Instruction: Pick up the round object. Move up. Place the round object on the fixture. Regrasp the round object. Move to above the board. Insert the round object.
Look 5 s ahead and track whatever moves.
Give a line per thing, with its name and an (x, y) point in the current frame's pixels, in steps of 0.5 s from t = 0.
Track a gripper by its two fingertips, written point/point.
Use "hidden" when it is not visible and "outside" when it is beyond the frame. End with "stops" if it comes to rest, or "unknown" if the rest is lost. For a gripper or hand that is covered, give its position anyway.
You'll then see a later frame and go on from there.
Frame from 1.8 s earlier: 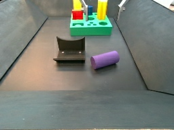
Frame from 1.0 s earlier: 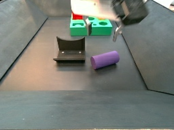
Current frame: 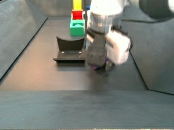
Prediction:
purple cylinder: (105, 60) hidden hidden hidden (106, 47) (108, 39) (110, 23) (101, 14) (90, 13) (80, 12) (74, 10)
gripper: (95, 56)/(107, 68) (98, 64)/(103, 69) (97, 63)/(102, 69) (98, 62)/(103, 68) (98, 54)/(104, 59) (99, 44)/(105, 49) (101, 27)/(108, 32) (91, 20)/(99, 23) (78, 20)/(88, 23) (74, 20)/(84, 22) (68, 18)/(80, 18)

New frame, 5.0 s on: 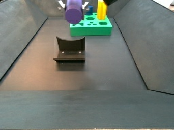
purple cylinder: (74, 10) (69, 10) (69, 21) (70, 37) (70, 44) stops
gripper: (68, 18)/(80, 18) (63, 17)/(75, 17) (65, 28)/(76, 27) (66, 44)/(76, 44) (66, 52)/(74, 52) (60, 50)/(79, 51) (57, 38)/(78, 39) (55, 22)/(78, 23) (57, 3)/(80, 3) (57, 5)/(80, 3) (57, 6)/(80, 4)

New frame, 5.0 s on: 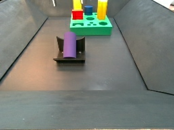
gripper: (57, 6)/(80, 4) (57, 5)/(81, 4) (57, 4)/(81, 3) (57, 4)/(81, 1) (59, 17)/(82, 15) (60, 33)/(81, 32) (62, 43)/(81, 42) (62, 44)/(81, 43) (61, 34)/(70, 34) (51, 15)/(61, 15) outside

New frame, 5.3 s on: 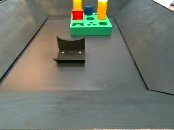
purple cylinder: hidden hidden hidden hidden hidden hidden hidden (90, 1) (91, 4) (90, 8) (89, 13)
gripper: outside outside outside outside outside outside outside outside outside (89, 6)/(94, 6) (87, 9)/(92, 10)

